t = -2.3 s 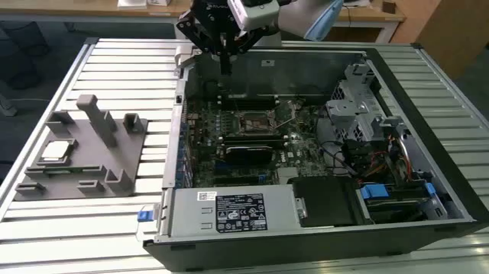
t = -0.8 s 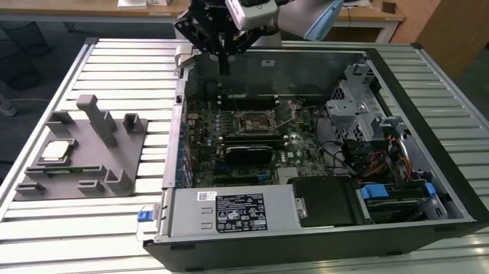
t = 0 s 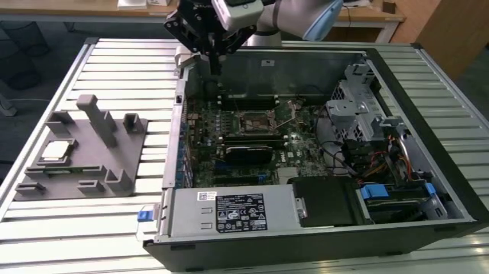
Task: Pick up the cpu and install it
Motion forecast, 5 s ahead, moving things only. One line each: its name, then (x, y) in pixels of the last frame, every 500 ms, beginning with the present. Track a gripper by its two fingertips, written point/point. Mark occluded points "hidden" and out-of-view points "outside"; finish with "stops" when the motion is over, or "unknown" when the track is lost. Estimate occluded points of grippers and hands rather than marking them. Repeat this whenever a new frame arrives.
gripper: (217, 81)/(217, 81) (212, 81)/(212, 81) (207, 81)/(207, 81) (200, 81)/(200, 81) (193, 81)/(193, 81) (187, 81)/(187, 81) (183, 82)/(183, 82) (177, 82)/(177, 82) (171, 82)/(171, 82) (164, 82)/(164, 82) (156, 83)/(155, 83)

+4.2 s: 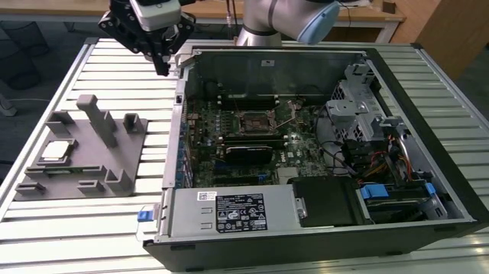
gripper: (168, 82)/(168, 82) (161, 83)/(160, 83) (152, 84)/(152, 84) (143, 85)/(142, 85) (131, 86)/(131, 86) (121, 88)/(120, 88) (111, 89)/(111, 89) (103, 91)/(103, 91) (95, 93)/(95, 93) (89, 96)/(89, 96) (85, 98)/(84, 98)

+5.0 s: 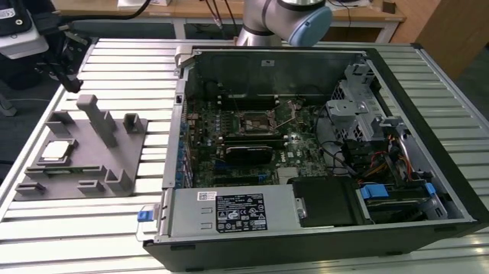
gripper: (85, 98)/(84, 98) (80, 102)/(80, 102) (77, 106)/(76, 106) (74, 110)/(73, 110) (71, 114)/(70, 114) (68, 118)/(67, 118) (64, 120)/(63, 120) (62, 121)/(62, 121) stops

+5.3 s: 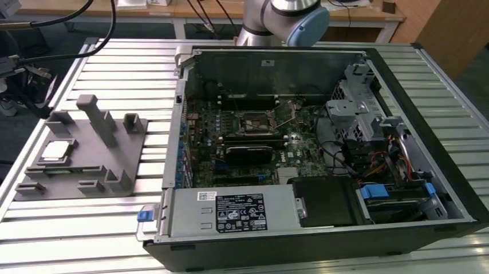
gripper: (56, 122)/(56, 122) (54, 125)/(53, 125) (53, 129)/(52, 129) (52, 132)/(52, 132) (53, 134)/(52, 134) (54, 137)/(53, 137) (55, 140)/(55, 140) (56, 142)/(56, 142) (57, 145)/(57, 145) (58, 147)/(58, 147) (60, 148)/(60, 148)

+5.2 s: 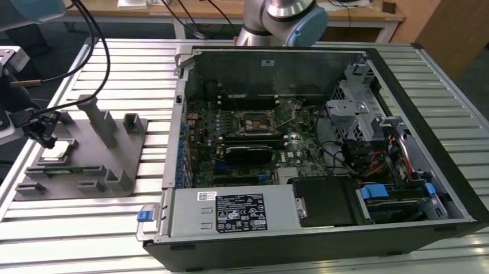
gripper: (61, 149)/(60, 149) (63, 151)/(63, 151) (64, 152)/(64, 152) (64, 152)/(64, 152) (67, 152)/(61, 153) (71, 152)/(57, 152) (75, 152)/(52, 152) stops

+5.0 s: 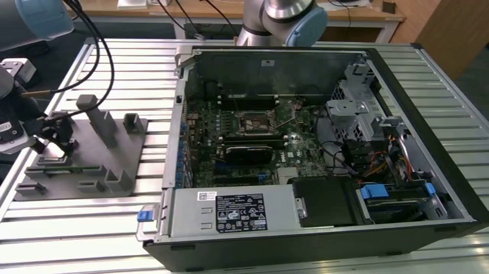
square silver CPU: (55, 150) (55, 150) (55, 150) (55, 150) (54, 150) (53, 149) (49, 145) (45, 141) (41, 137) (37, 133) (32, 129)
gripper: (77, 154)/(54, 155) (78, 155)/(55, 156) (78, 155)/(55, 156) (77, 155)/(57, 156) (77, 155)/(57, 156) (76, 154)/(55, 155) (73, 150)/(52, 151) (69, 146)/(48, 147) (66, 143)/(44, 144) (62, 138)/(40, 139) (59, 135)/(36, 136)

